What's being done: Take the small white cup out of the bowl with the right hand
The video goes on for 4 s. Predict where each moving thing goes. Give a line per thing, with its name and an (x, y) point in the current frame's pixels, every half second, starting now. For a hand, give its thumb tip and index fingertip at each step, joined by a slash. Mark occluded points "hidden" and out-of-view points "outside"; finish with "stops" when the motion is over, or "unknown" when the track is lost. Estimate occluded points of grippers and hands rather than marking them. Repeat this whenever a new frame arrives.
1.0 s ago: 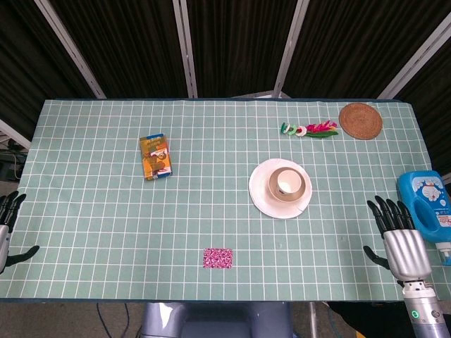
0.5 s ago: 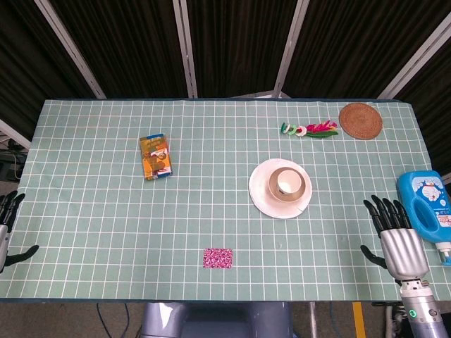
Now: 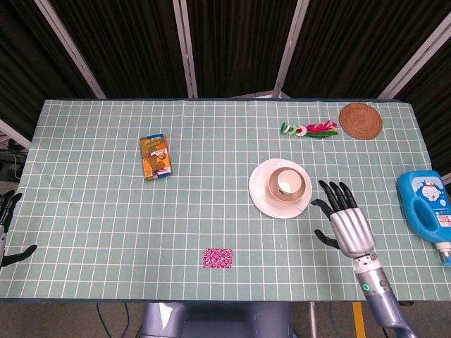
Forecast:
small white cup: (288, 182) (288, 182) (288, 182) (288, 182) (286, 182) (300, 172) (342, 184) (347, 196) (350, 194)
right robot hand: (316, 231)/(311, 203) (296, 210)/(295, 195) (294, 202)/(294, 191) (293, 195)/(293, 188) (291, 193)/(292, 189) (305, 185)/(305, 181) (346, 196)/(347, 193) (350, 208)/(352, 198) (350, 211)/(354, 174)

